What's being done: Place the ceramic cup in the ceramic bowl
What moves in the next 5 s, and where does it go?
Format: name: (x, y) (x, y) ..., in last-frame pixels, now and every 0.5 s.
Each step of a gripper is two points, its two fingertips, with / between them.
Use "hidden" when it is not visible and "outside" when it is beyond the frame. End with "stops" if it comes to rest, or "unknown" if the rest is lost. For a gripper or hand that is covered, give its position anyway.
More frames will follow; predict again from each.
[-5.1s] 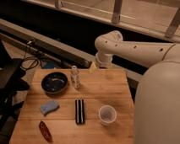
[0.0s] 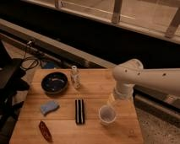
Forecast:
white ceramic cup: (107, 115) (105, 112) (102, 109) (100, 106) (97, 102) (95, 99) (92, 96) (90, 93) (87, 90) (84, 86) (82, 83)
robot's right gripper: (110, 106)/(130, 101) (110, 111)/(130, 107) (111, 120)/(129, 117) (111, 118)/(124, 116) (115, 115)/(119, 114) (113, 108)/(117, 106) (109, 101)/(113, 99) (107, 94)/(111, 92) (101, 88)/(105, 86) (96, 84)/(100, 82) (88, 80)/(92, 78)

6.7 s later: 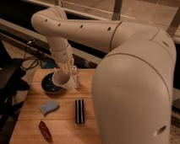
white ceramic cup: (63, 79) (62, 78) (60, 78) (59, 77) (58, 76) (56, 75) (55, 74) (54, 75) (54, 77) (55, 80) (54, 80)
robot's right gripper: (68, 75)/(72, 72) (65, 74)/(69, 71) (55, 68)/(59, 65) (55, 63)/(59, 61) (58, 67)/(59, 67) (58, 68)/(59, 68) (60, 69)/(61, 69) (60, 70)/(61, 69) (60, 72)/(61, 72) (58, 77)/(63, 75) (54, 79)/(66, 76)

